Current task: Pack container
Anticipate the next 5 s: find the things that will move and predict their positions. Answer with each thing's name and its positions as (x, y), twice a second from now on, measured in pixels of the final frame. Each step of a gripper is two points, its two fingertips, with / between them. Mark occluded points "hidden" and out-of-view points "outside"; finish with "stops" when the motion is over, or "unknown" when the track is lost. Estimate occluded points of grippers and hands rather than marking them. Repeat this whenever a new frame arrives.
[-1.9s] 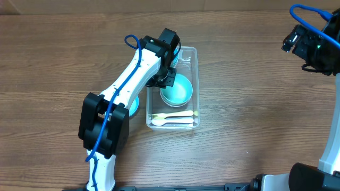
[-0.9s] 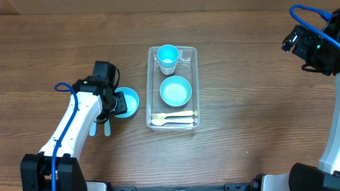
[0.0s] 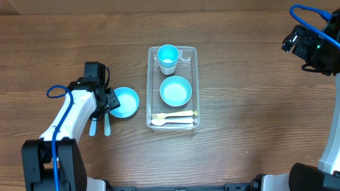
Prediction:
light blue bowl: (123, 102) (124, 101) (125, 90) (134, 77) (173, 71) (177, 87) stops
robot's left gripper: (103, 110)/(114, 104) (108, 106)/(112, 104) (112, 105)/(112, 104) (107, 77)/(107, 77) (158, 69)/(158, 69) (161, 84)/(163, 84) (111, 79)/(123, 77) (93, 115)/(104, 110) (87, 116)/(102, 110) (93, 113)/(93, 113) (105, 76)/(105, 76)

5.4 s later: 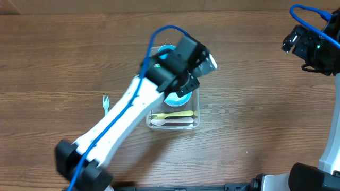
teal plastic fork: (107, 115) (107, 115) (107, 115) (107, 115) (107, 115) hidden hidden hidden (174, 106) (173, 109) (173, 109)
robot's left gripper: (186, 76)/(186, 76) (180, 103)/(181, 104) (166, 82)/(179, 106) (81, 84)/(109, 77) (97, 113)/(115, 107) (107, 114)/(107, 114) (131, 70)/(132, 70) (181, 95)/(181, 95) (175, 98)/(178, 113) (125, 59)/(153, 76) (54, 68)/(89, 59)

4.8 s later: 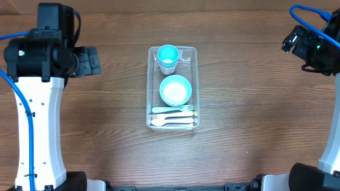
robot's left gripper: (57, 70)/(93, 64) (55, 66)/(89, 57) (55, 66)/(89, 57) (55, 66)/(90, 57) (55, 66)/(90, 57) (55, 66)/(90, 57) (55, 66)/(90, 57) (55, 66)/(90, 57) (45, 45)/(83, 41) (71, 96)/(104, 96) (83, 114)/(113, 114)
robot's right gripper: (284, 42)/(312, 58) (284, 42)/(312, 58) (285, 41)/(313, 56) (254, 64)/(287, 62) (242, 110)/(271, 107) (238, 114)/(265, 111) stops

